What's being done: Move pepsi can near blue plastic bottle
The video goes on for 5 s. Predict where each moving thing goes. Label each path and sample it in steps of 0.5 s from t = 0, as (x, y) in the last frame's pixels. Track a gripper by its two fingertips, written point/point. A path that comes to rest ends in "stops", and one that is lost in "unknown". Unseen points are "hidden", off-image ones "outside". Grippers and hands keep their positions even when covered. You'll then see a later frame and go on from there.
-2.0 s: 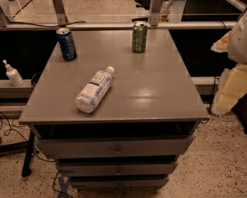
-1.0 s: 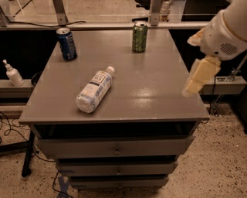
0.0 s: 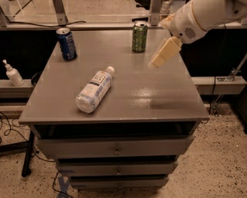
blue pepsi can: (67, 44) (67, 44) (67, 44) (67, 44) (67, 44) (67, 44) (67, 44) (67, 44) (68, 43) (70, 40) (75, 35)
robot gripper with yellow fingers: (151, 66)/(160, 24) (137, 61)/(149, 20) (110, 52)/(123, 14) (94, 51)/(108, 16) (83, 51)/(97, 20) (76, 51)/(90, 23) (69, 50)/(84, 24) (63, 48)/(75, 26) (62, 43)/(69, 30) (64, 40)/(70, 29) (69, 36)/(76, 24)

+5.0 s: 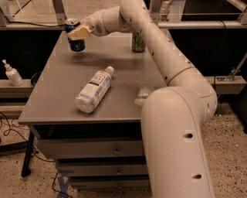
blue pepsi can: (75, 35) (92, 32) (117, 34) (124, 44) (131, 53) (134, 60) (127, 65) (123, 70) (121, 73) stops
robot gripper with yellow fingers: (69, 36)/(76, 24) (86, 33)/(93, 21) (110, 36)/(117, 23) (118, 45)/(124, 32) (125, 54)/(131, 40) (128, 61)/(133, 47) (121, 66)/(127, 51) (117, 71)/(123, 57) (115, 74)/(122, 60) (117, 77)/(127, 56) (119, 80)/(132, 53)

